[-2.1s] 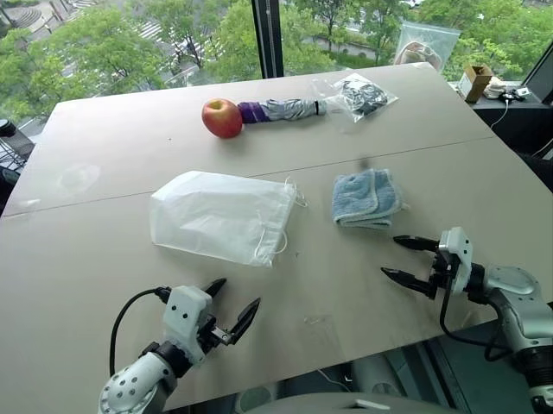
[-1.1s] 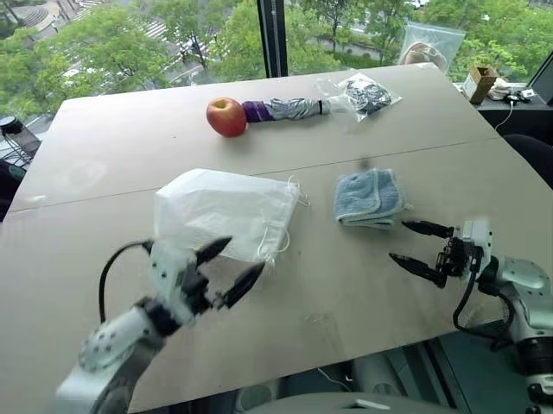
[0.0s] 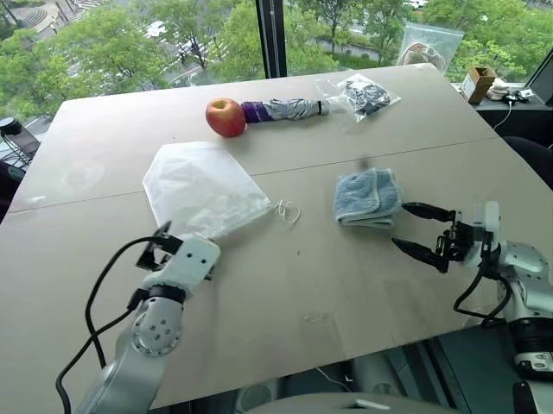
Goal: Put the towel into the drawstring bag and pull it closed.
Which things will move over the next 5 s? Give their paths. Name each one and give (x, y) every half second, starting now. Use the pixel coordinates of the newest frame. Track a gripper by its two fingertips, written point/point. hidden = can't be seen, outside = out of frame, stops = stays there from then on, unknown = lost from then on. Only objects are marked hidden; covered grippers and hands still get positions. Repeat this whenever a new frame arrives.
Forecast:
white drawstring bag: (202, 191) (200, 191) (200, 191) (196, 185) (192, 168) (196, 158) (203, 156) (209, 159) (216, 163) (223, 167) (227, 164)
folded blue towel: (366, 199) (366, 199) (366, 199) (366, 199) (366, 199) (359, 200) (348, 200) (335, 198) (317, 193) (298, 187) (300, 185)
left gripper: (171, 221)/(213, 241) (203, 216)/(243, 237) (192, 207)/(229, 227) (198, 206)/(215, 217) (203, 177)/(207, 181) (210, 151)/(214, 154) (220, 138)/(224, 141) (228, 137)/(231, 140) (237, 143)/(240, 146) (245, 149)/(249, 152) (248, 150)/(251, 153)
right gripper: (391, 239)/(401, 204) (388, 236)/(398, 203) (385, 237)/(397, 204) (385, 235)/(398, 203) (377, 219)/(394, 187) (364, 205)/(379, 183) (350, 199)/(358, 191) (338, 194)/(341, 192) (322, 188)/(326, 188) (307, 182)/(311, 183) (308, 182)/(312, 182)

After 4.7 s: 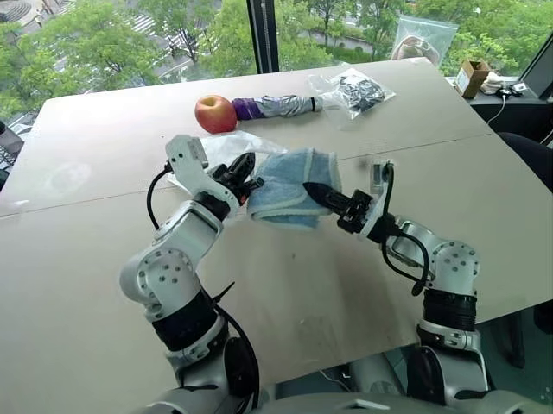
white drawstring bag: (228, 167) (227, 163) (226, 158) (218, 164) (239, 166) (237, 164) (231, 164) (224, 164) (214, 140) (224, 147) (242, 148)
folded blue towel: (294, 188) (304, 184) (314, 179) (285, 206) (283, 227) (308, 185) (296, 195) (283, 205) (272, 191) (266, 152) (264, 144)
left gripper: (251, 152)/(255, 155) (246, 149)/(249, 152) (240, 146)/(243, 149) (246, 141)/(249, 145) (249, 138)/(251, 141) (250, 141)/(252, 145) (260, 145)/(262, 149) (270, 149)/(273, 152) (282, 153)/(284, 156) (289, 155)/(292, 158) (303, 157)/(305, 160)
right gripper: (302, 184)/(306, 184) (312, 181)/(316, 181) (322, 179)/(326, 179) (290, 202)/(293, 202) (289, 223)/(292, 221) (317, 181)/(321, 180) (297, 194)/(301, 193) (277, 206)/(280, 206) (267, 196)/(270, 194) (281, 166)/(283, 164) (286, 167)/(291, 161)

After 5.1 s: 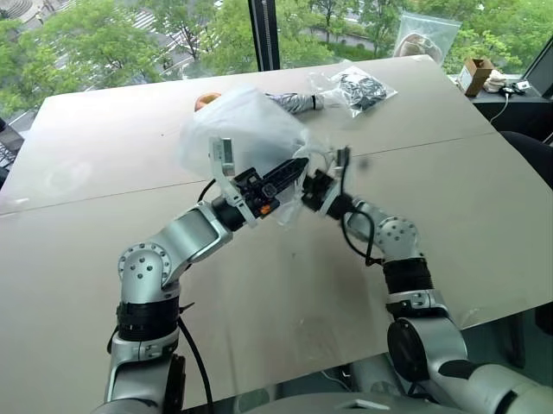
white drawstring bag: (245, 147) (263, 166) (271, 175) (273, 175) (273, 175) (288, 168) (296, 166) (294, 166) stops
folded blue towel: (264, 143) (264, 162) (265, 169) (268, 169) (268, 169) (281, 164) (289, 161) stops
left gripper: (306, 157)/(308, 160) (301, 158)/(303, 161) (302, 161)/(304, 165) (305, 165)/(306, 169) (305, 167)/(305, 171) (293, 167)/(305, 177) (267, 160)/(292, 185) (295, 183)/(321, 204) (306, 211)/(313, 218) (306, 210)/(310, 215) (258, 199)/(261, 202)
right gripper: (287, 168)/(292, 161) (289, 192)/(301, 184) (322, 193)/(340, 181) (337, 182)/(350, 172) (346, 171)/(352, 166) (373, 133)/(377, 130) (385, 129)/(389, 126) (377, 133)/(381, 130) (377, 133)/(381, 130) (377, 133)/(381, 130) (394, 137)/(399, 134)

